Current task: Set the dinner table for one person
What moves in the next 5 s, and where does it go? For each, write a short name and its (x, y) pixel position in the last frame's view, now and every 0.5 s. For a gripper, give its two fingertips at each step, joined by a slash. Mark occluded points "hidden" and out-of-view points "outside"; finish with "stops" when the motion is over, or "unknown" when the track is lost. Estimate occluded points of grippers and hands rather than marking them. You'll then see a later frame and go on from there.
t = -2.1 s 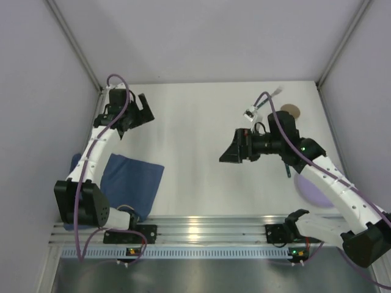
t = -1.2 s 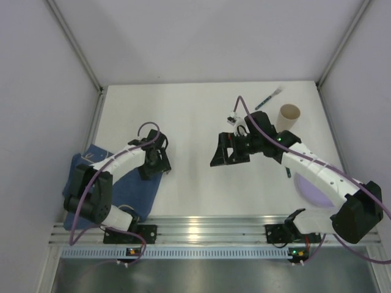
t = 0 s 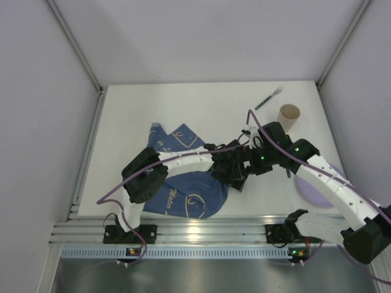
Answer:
blue cloth placemat: (182, 176) (186, 176) (186, 176) (186, 176) (186, 176) (186, 176) (192, 176) (205, 173) (212, 175) (213, 173) (214, 168)
robot's left gripper: (224, 182)/(241, 191) (207, 155)/(228, 159) (141, 142)/(162, 134) (133, 150)/(151, 142) (151, 135)/(161, 132) (161, 136)/(161, 136) (154, 133)/(154, 133) (139, 142)/(154, 139) (141, 148)/(161, 144) (160, 172)/(170, 171) (157, 170)/(157, 170)
robot's right gripper: (232, 176)/(250, 171) (228, 150)/(245, 147) (205, 133)/(222, 133) (193, 140)/(209, 141) (186, 146)/(201, 147) (194, 151)/(194, 151) (224, 150)/(224, 150) (249, 152)/(249, 152) (255, 153)/(255, 153) (259, 152)/(259, 152) (262, 150)/(263, 150)

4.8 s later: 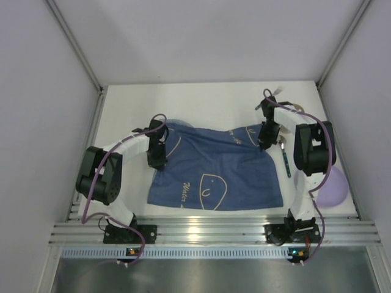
beige cup: (291, 118) (291, 118) (291, 118) (291, 118) (291, 118) (290, 121) (260, 116) (256, 132) stops
robot's left gripper: (162, 169)/(162, 169) (148, 171)/(160, 168) (143, 161)/(164, 155) (142, 165)/(163, 159) (140, 172)/(160, 165) stops
robot's right gripper: (263, 151)/(263, 151) (254, 146)/(265, 150) (260, 103)/(281, 107) (277, 103)/(296, 108) (279, 110)/(288, 113) (283, 113)/(283, 113) (253, 109)/(253, 109) (247, 126)/(247, 126) (239, 128)/(253, 128) (272, 113)/(295, 120) (283, 158)/(296, 163)

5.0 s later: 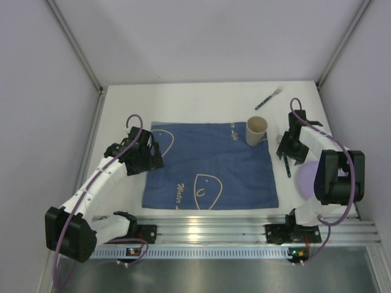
green-handled spoon: (284, 156) (287, 154) (291, 153) (273, 175) (259, 179) (246, 178) stops
robot's left gripper: (140, 172)/(161, 166) (140, 172)/(161, 167) (141, 173)/(162, 168) (140, 171)/(161, 166) (138, 170)/(160, 165) (140, 170)/(162, 165) (143, 171)/(165, 167) (146, 169)/(168, 167) (155, 155)/(177, 155) (166, 146)/(186, 146) (168, 145)/(188, 145)
robot's right gripper: (282, 159)/(295, 164) (285, 161)/(287, 161) (292, 153)/(292, 153) (272, 178)/(272, 178) (257, 184)/(257, 185) (247, 171)/(264, 172) (270, 70)/(290, 78) (261, 97)/(274, 104) (262, 99)/(272, 104) (266, 101)/(271, 103) (273, 105)/(273, 105)

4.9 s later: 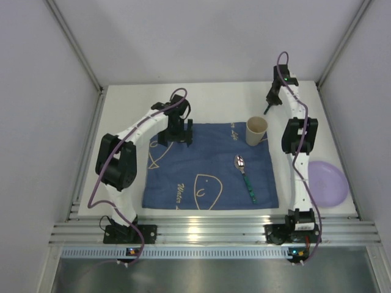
green-handled fork: (273, 100) (278, 99) (227, 88) (187, 116) (168, 167) (164, 184) (170, 184) stops
robot's left gripper: (168, 146)/(187, 146) (170, 136)/(190, 136) (142, 121)/(164, 118) (127, 144)/(150, 140) (121, 148)/(145, 142) (114, 155)/(138, 146) (110, 169)/(133, 158) (119, 161)/(142, 151) (146, 145)/(166, 138) (155, 135)/(175, 130) (155, 133)/(175, 128)
robot's right gripper: (271, 104)/(272, 105) (276, 103)/(276, 103) (251, 60)/(251, 61) (181, 138)/(182, 138) (165, 171)/(165, 171) (160, 194)/(161, 194) (167, 186)/(177, 189) (191, 147)/(209, 150) (289, 158)/(307, 169) (296, 170)/(302, 175) (302, 172)/(302, 172)

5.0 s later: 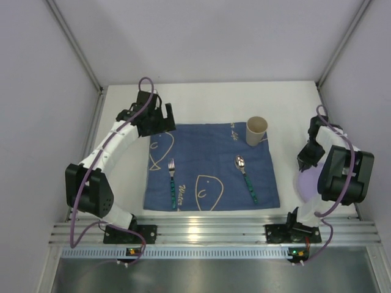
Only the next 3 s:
purple plate: (321, 184) (299, 127) (246, 148) (211, 170) (212, 178) stops
robot's left gripper: (155, 132)/(175, 128) (150, 131)/(171, 125) (129, 140)/(152, 132) (114, 158)/(138, 149) (109, 165)/(133, 155) (121, 156)/(145, 148) (133, 149)/(155, 143)
robot's right gripper: (303, 170)/(303, 170) (282, 113)/(282, 113) (199, 148)/(199, 148) (192, 182)/(192, 182) (184, 192)/(193, 186) (207, 159)/(230, 150) (258, 177)/(276, 177)

